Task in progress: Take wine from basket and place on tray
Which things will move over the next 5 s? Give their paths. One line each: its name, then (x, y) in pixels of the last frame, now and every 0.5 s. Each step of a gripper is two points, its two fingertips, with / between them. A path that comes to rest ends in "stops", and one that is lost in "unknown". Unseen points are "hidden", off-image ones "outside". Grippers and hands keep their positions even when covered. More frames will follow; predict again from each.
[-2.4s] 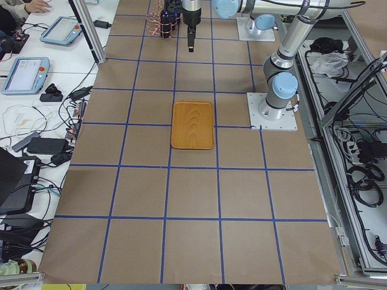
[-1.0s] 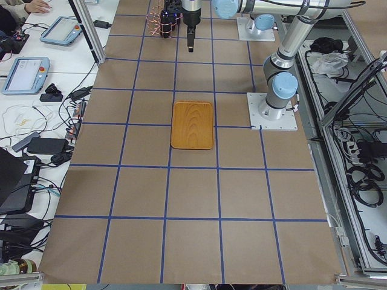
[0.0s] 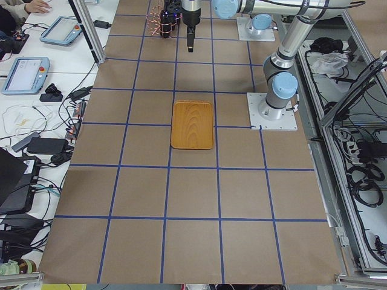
robot's right gripper: outside outside outside outside outside outside outside stops

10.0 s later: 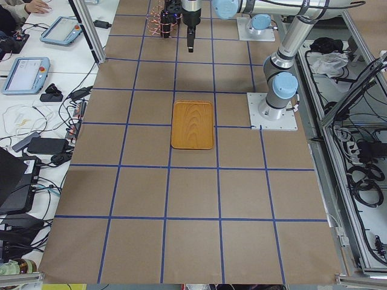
dark wine bottle: (171, 2) hidden hidden (175, 11) (177, 26) (178, 36) (177, 41) (177, 44) (177, 46) (177, 48) (178, 50)
robot's right gripper: outside outside outside outside (184, 11)/(186, 8) (182, 24)/(184, 21) (180, 31)/(182, 28) (180, 33)/(181, 30) (181, 36)/(182, 33) (180, 37)/(182, 34) (182, 40)/(183, 37)

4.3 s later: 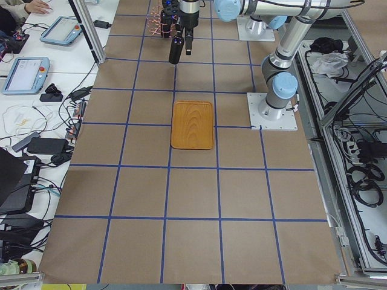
robot's left gripper: (189, 55)/(189, 43) (189, 55)/(189, 43) (189, 55)/(189, 43) (189, 55)/(189, 43) (189, 55)/(189, 43) (189, 55)/(189, 43) (183, 55)/(184, 43) (178, 43)/(181, 32) (175, 31)/(180, 20) (175, 33)/(180, 24) (174, 40)/(180, 31)
robot's right gripper: (181, 37)/(182, 34) (181, 39)/(182, 36) (182, 42)/(184, 38) (183, 43)/(184, 40) (181, 43)/(183, 39) (173, 25)/(175, 16) outside stops

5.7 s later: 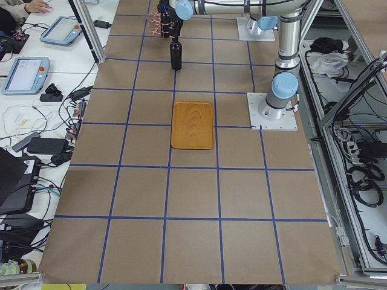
dark wine bottle: (176, 53) (176, 53) (176, 58) (178, 75) (179, 91) (184, 100) (188, 109) (188, 111) stops
robot's left gripper: (174, 42)/(179, 36) (175, 41)/(178, 38) (174, 43)/(176, 40) (169, 56)/(172, 52) (177, 79)/(179, 75) (185, 95)/(187, 90) (187, 99)/(189, 94) (187, 101)/(188, 96) (186, 102)/(187, 97) (189, 101)/(190, 86) (185, 74)/(185, 60)

